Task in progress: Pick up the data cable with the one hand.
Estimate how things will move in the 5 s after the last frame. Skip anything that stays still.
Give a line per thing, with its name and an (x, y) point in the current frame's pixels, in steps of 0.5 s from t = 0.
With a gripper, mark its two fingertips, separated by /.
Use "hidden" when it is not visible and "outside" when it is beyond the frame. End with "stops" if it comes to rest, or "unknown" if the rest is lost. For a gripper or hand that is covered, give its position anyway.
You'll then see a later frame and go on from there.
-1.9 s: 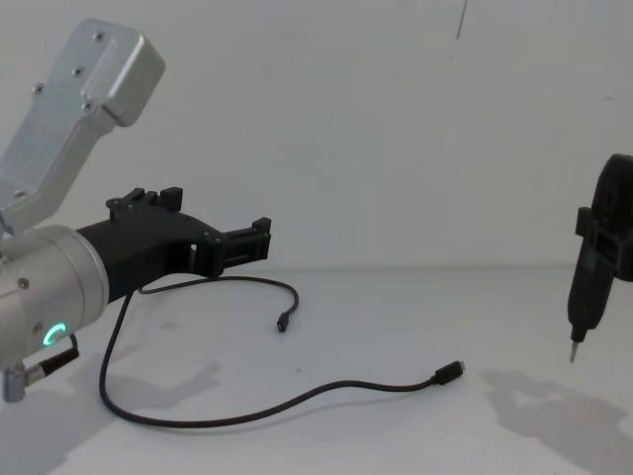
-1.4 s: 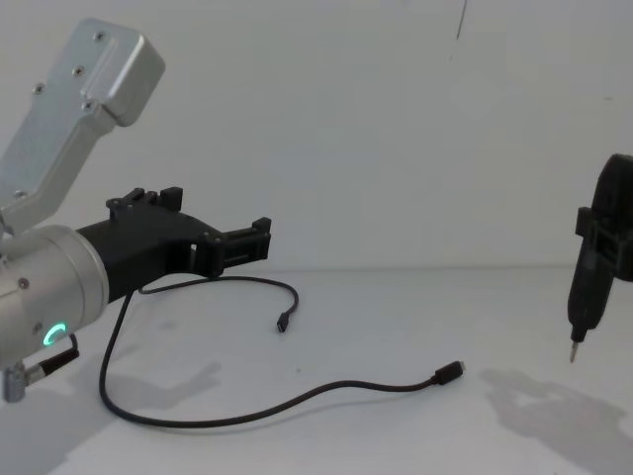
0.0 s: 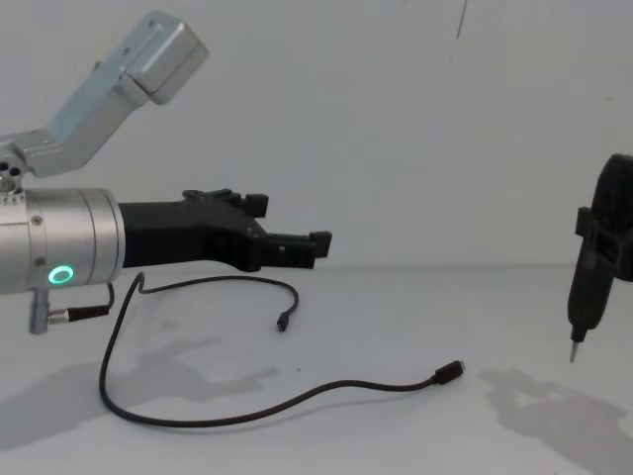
black data cable: (242, 362) (242, 362) (242, 362) (242, 362) (242, 362) (242, 362) (242, 362) (242, 362) (242, 354) (242, 345) (242, 335)
black voltage tester pen: (599, 251) (599, 251) (599, 251) (599, 251) (599, 251) (599, 251) (599, 251) (599, 251) (600, 224) (600, 196) (599, 167)
left gripper: (323, 244)/(260, 206) (321, 292)/(276, 252) (318, 340)/(287, 298) (329, 362)/(297, 317) (348, 373)/(312, 324) (357, 386)/(324, 340) (360, 396)/(332, 359) (362, 407)/(341, 377) (353, 383)/(337, 361) (344, 360)/(333, 346) (334, 335)/(327, 327)
right gripper: (603, 239)/(583, 222) (603, 239)/(583, 222) (603, 239)/(583, 222) (603, 239)/(583, 222) (603, 239)/(583, 222) (603, 239)/(583, 222) (603, 239)/(583, 222) (603, 239)/(583, 222) (605, 212)/(584, 194) (608, 184)/(585, 167) (609, 154)/(585, 137)

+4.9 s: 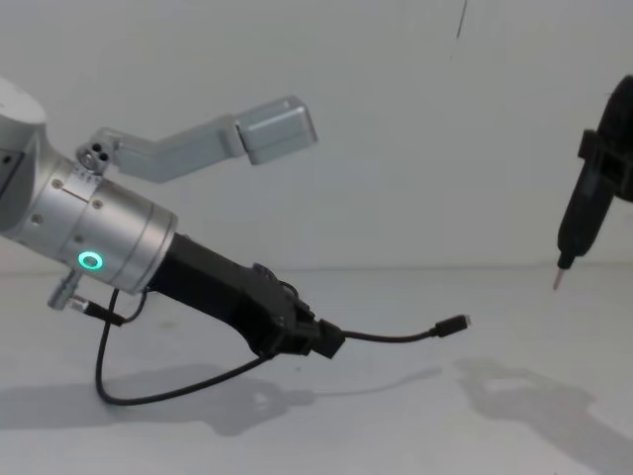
black data cable: (242, 338) (241, 324) (240, 318) stops
black voltage tester pen: (600, 174) (591, 153) (576, 152) (564, 155) (556, 159) (549, 164) (544, 168) (539, 167) (539, 166) (543, 168) (546, 170)
left gripper: (336, 341)/(329, 333) (328, 317)/(322, 309) (326, 307)/(320, 299) stops
right gripper: (609, 161)/(586, 144) (603, 136)/(580, 121) (588, 132)/(566, 120) (575, 134)/(553, 123) (569, 137)/(547, 127) (562, 139)/(541, 130) (558, 143)/(537, 135) (554, 142)/(534, 134) (554, 141)/(534, 133) (557, 144)/(537, 136) (560, 147)/(540, 139)

